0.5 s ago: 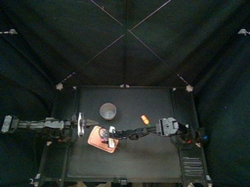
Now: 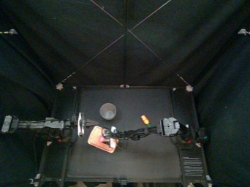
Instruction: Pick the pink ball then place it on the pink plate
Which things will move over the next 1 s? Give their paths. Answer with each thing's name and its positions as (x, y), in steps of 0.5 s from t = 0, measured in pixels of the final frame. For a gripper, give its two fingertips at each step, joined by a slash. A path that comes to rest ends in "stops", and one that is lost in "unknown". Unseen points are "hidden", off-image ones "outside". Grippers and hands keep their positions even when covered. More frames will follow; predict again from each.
right gripper: (102, 142)/(105, 133) (113, 137)/(116, 130) (125, 130)/(127, 123)

